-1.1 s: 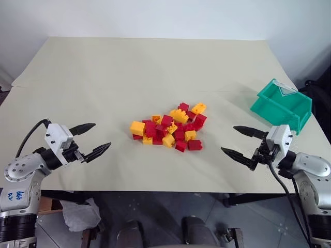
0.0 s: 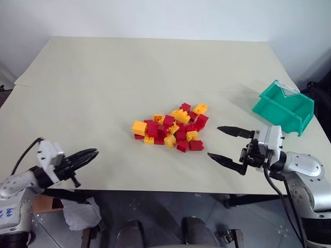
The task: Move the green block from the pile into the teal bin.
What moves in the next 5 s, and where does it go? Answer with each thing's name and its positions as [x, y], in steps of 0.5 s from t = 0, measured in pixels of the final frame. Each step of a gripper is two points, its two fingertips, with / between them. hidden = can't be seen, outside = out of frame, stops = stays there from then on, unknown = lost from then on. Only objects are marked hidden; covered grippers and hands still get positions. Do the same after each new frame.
large yellow block: [140, 128] [141, 128] hidden hidden hidden [132, 121] [133, 121] stops
red block: [169, 121] [170, 118] [160, 113] [145, 113] hidden hidden hidden hidden hidden hidden hidden
long yellow block: [173, 128] [177, 123] [177, 116] [173, 114] [171, 112] stops
left gripper: [97, 149]/[99, 152] [160, 127]/[160, 129] [173, 120]/[173, 122] [162, 115]/[162, 117] [160, 111]/[160, 115] [158, 108]/[158, 113] [152, 112]/[153, 123] [163, 114]/[164, 126] [174, 116]/[175, 128] [177, 120]/[176, 126] [178, 114]/[180, 132]
right gripper: [217, 128]/[207, 153] [231, 136]/[218, 160] [234, 137]/[219, 159] [235, 136]/[218, 158] [234, 135]/[217, 157] [234, 134]/[217, 157] [237, 133]/[220, 156] [239, 133]/[221, 155] [240, 132]/[223, 155] stops

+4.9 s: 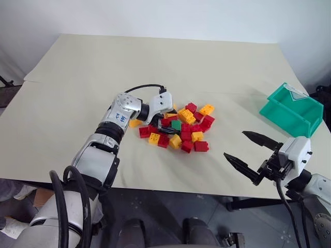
green block: [176, 126] [176, 126] [196, 129] [224, 134] [218, 138] [214, 139] [222, 131] [248, 114] [274, 98] [287, 86] hidden
large yellow block: [135, 121] [136, 121] [137, 120] [138, 119] hidden [132, 121] [129, 120] [127, 120] [125, 120] [124, 121] [122, 122]
red block: hidden hidden hidden [142, 109] hidden hidden [132, 110] [130, 110] [128, 110] [126, 111] [124, 111]
long yellow block: [171, 111] hidden hidden hidden hidden [167, 109] [164, 109] [163, 109] [161, 109] [158, 109] [157, 109]
left gripper: [177, 113]/[180, 132] [179, 118]/[180, 133] [199, 121]/[200, 136] [227, 118]/[226, 137] [217, 106]/[216, 130] [164, 108]/[167, 133] [127, 121]/[133, 145] [136, 118]/[144, 141] [145, 114]/[155, 137] [145, 113]/[156, 135] [132, 118]/[144, 139]
right gripper: [242, 132]/[223, 153] [242, 131]/[223, 153] [248, 134]/[228, 154] [260, 138]/[237, 156] [263, 140]/[241, 158] [249, 135]/[232, 154] [238, 122]/[227, 140] [258, 108]/[246, 122] [277, 94]/[265, 104] [283, 87]/[270, 95] [269, 93]/[254, 109]

